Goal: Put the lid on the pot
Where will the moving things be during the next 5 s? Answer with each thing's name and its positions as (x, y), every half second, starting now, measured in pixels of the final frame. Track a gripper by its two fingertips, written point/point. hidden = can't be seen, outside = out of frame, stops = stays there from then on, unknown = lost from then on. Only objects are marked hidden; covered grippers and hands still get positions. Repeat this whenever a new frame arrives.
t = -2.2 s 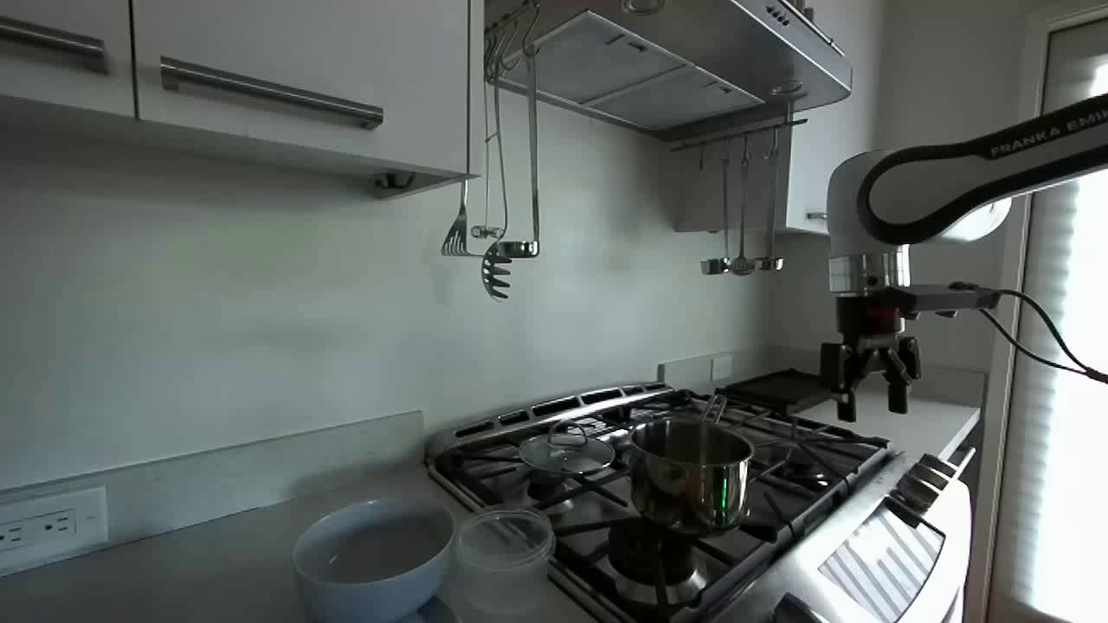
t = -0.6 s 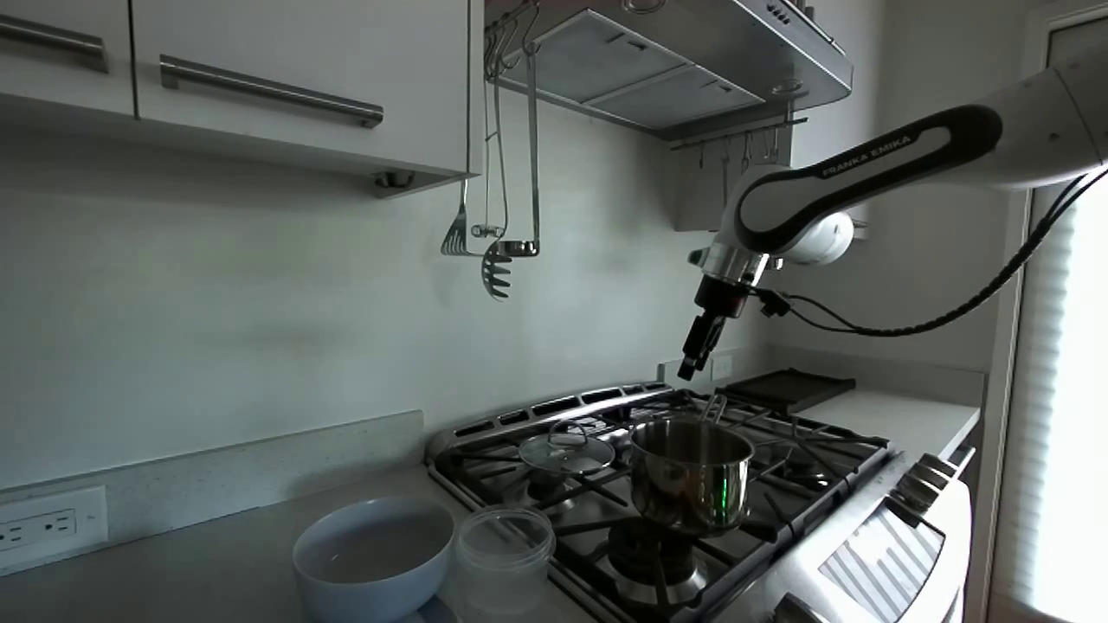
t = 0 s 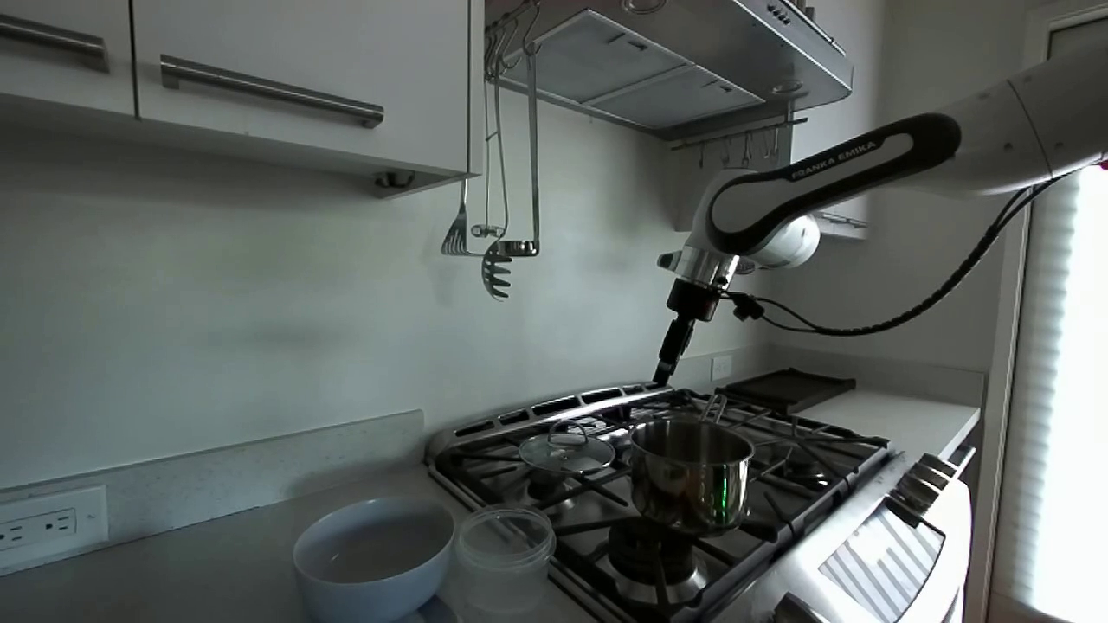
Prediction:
glass pot lid: (566, 452) (566, 452) (566, 452) (566, 452) (566, 452) (566, 450) (564, 447) (569, 421) (576, 392) (588, 381) (602, 373)
gripper: (665, 373)/(659, 383) (638, 374)/(630, 387) (594, 394)/(585, 405) (572, 412)/(563, 422) (570, 428)/(564, 434) (566, 433)/(564, 434) (566, 429)/(565, 431) (571, 404)/(570, 406) (578, 375)/(578, 376) (583, 352)/(584, 353) (600, 352)/(601, 353)

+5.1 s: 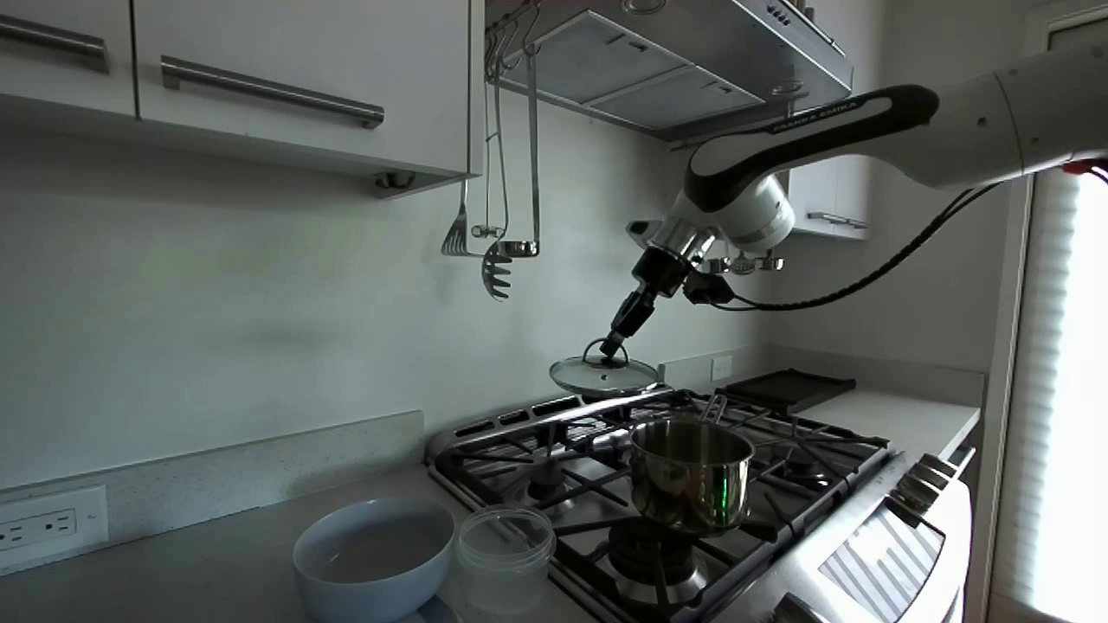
glass pot lid: (604, 372) (634, 389) (663, 407) (669, 420) (679, 427) (681, 429) (679, 430) (683, 432) stops
gripper: (604, 353)/(606, 354) (642, 362)/(643, 363) (663, 385)/(665, 386) (666, 399)/(668, 400) (680, 403)/(682, 405) (680, 405)/(682, 407) (677, 408)/(679, 410) (682, 410)/(683, 411) (688, 413)/(691, 415) (688, 411)/(692, 414) (704, 376)/(717, 383)

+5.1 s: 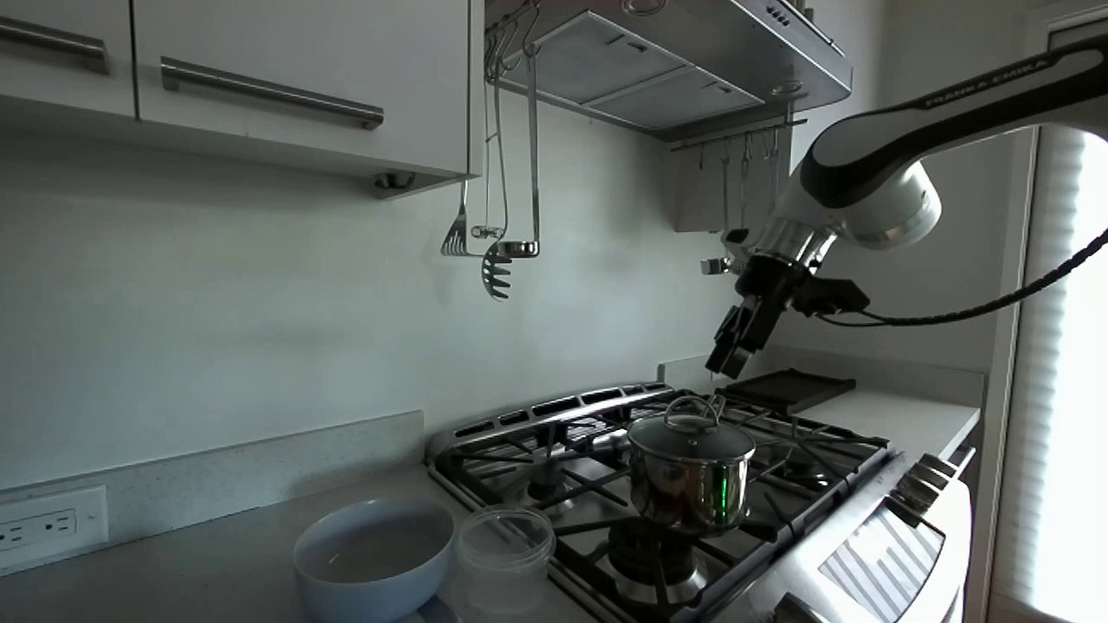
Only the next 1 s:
gripper: (710, 371)/(726, 377) (750, 333)/(774, 333) (766, 302)/(792, 302)

